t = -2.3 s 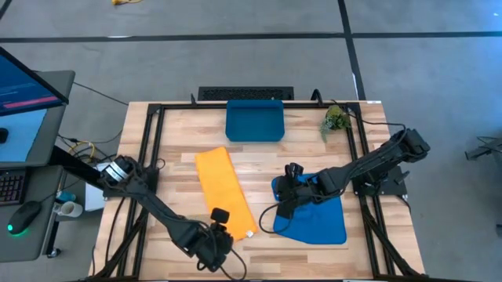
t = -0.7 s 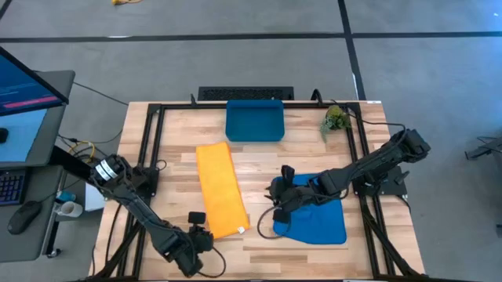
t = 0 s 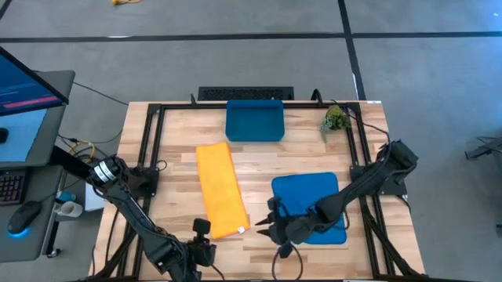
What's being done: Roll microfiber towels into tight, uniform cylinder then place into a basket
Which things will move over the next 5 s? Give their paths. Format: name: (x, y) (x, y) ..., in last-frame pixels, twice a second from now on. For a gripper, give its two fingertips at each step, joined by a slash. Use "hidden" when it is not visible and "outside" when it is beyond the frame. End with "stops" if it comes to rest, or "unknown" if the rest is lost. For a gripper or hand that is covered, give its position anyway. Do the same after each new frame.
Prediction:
orange microfiber towel: (221, 190) (221, 190) (221, 190) (221, 190) (221, 190) (223, 192) (231, 198) (235, 216) (235, 208) (238, 205) (240, 204)
robot's left gripper: (216, 246)/(216, 247) (216, 244)/(215, 252) (218, 235)/(217, 244) (216, 229)/(215, 238) (217, 227)/(216, 235) (219, 231)/(219, 231) (219, 241)/(219, 241) (209, 247)/(209, 247) (214, 212)/(214, 212) (223, 190)/(223, 190) (223, 187)/(223, 187)
robot's right gripper: (256, 232)/(254, 225) (248, 240)/(245, 230) (247, 238)/(242, 226) (246, 231)/(243, 221) (244, 223)/(244, 219) (247, 224)/(246, 223) (250, 242)/(250, 242) (246, 257)/(246, 257) (252, 222)/(252, 222) (258, 201)/(258, 201) (257, 195)/(257, 195)

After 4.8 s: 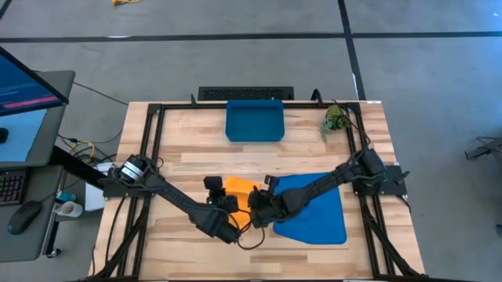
robot's left gripper: (223, 188)/(223, 188) (223, 186)/(223, 189) (218, 194)/(219, 199) (234, 205)/(234, 210) (233, 201)/(235, 206) (231, 200)/(233, 205) (222, 200)/(224, 205) (228, 207)/(231, 212) (227, 206)/(230, 211) (223, 208)/(224, 213) (230, 228)/(230, 234)
robot's right gripper: (257, 196)/(257, 196) (257, 196)/(258, 194) (261, 192)/(264, 183) (272, 205)/(274, 198) (258, 206)/(259, 201) (257, 204)/(258, 200) (251, 211)/(252, 207) (254, 217)/(254, 213) (255, 218)/(255, 214) (266, 216)/(266, 212) (270, 227)/(269, 223)

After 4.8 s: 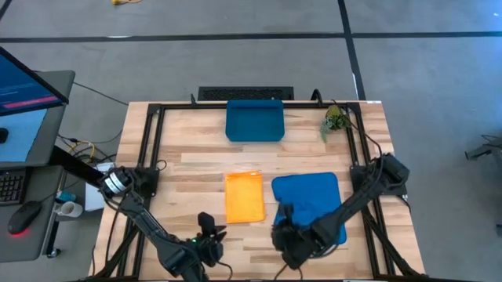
orange microfiber towel: (245, 197) (245, 197) (245, 197) (245, 197) (246, 198) (247, 207) (245, 216) (241, 215) (238, 214) stops
robot's left gripper: (226, 226)/(226, 231) (231, 221)/(232, 230) (233, 215)/(233, 223) (231, 212)/(231, 220) (230, 215)/(230, 219) (231, 224)/(231, 225) (228, 245)/(228, 245) (227, 244)/(228, 244) (223, 238)/(223, 238) stops
robot's right gripper: (272, 228)/(272, 224) (266, 228)/(265, 221) (262, 225)/(261, 214) (261, 223)/(259, 212) (260, 222)/(259, 214) (260, 228)/(260, 227) (260, 243)/(260, 242) (258, 234)/(258, 233) stops

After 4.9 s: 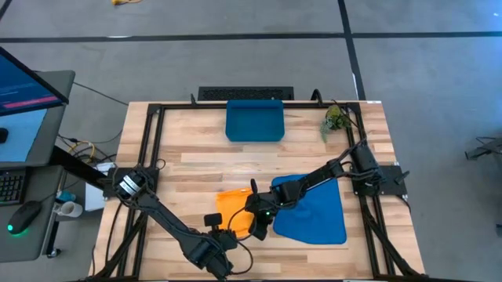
robot's left gripper: (222, 239)/(222, 239) (224, 238)/(224, 239) (225, 237)/(225, 243) (219, 234)/(219, 243) (231, 242)/(230, 249) (230, 236)/(230, 242) (227, 231)/(227, 237) stops
robot's right gripper: (255, 232)/(255, 231) (255, 232)/(255, 231) (255, 232)/(255, 232) (255, 232)/(255, 232) (255, 232)/(255, 232) (255, 232)/(255, 232) (255, 232)/(255, 232) (255, 234)/(256, 232) (257, 236)/(259, 232) (261, 234)/(261, 229) (257, 244)/(256, 237)

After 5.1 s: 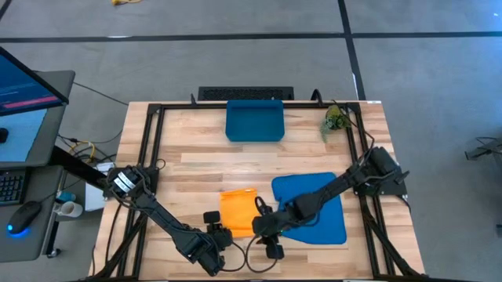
robot's left gripper: (226, 230)/(227, 236) (226, 230)/(227, 236) (227, 230)/(227, 236) (227, 230)/(227, 236) (231, 232)/(232, 239) (237, 232)/(238, 237) (235, 229)/(235, 231) stops
robot's right gripper: (256, 244)/(255, 237) (254, 243)/(253, 237) (251, 236)/(250, 230) (251, 231)/(251, 225) (251, 231)/(251, 225) (251, 231)/(251, 225) (251, 231)/(251, 225) (253, 233)/(252, 227) (271, 225)/(271, 218) (274, 238)/(273, 231) (259, 237)/(256, 228)

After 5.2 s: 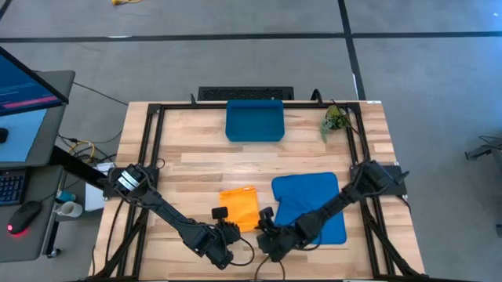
robot's right gripper: (257, 237)/(254, 227) (257, 230)/(255, 221) (259, 229)/(257, 218) (255, 235)/(253, 225) (256, 233)/(254, 224) (258, 231)/(256, 222) (262, 229)/(261, 220) (255, 236)/(253, 227) (255, 233)/(253, 224) (255, 229)/(253, 221) (254, 222)/(254, 219)

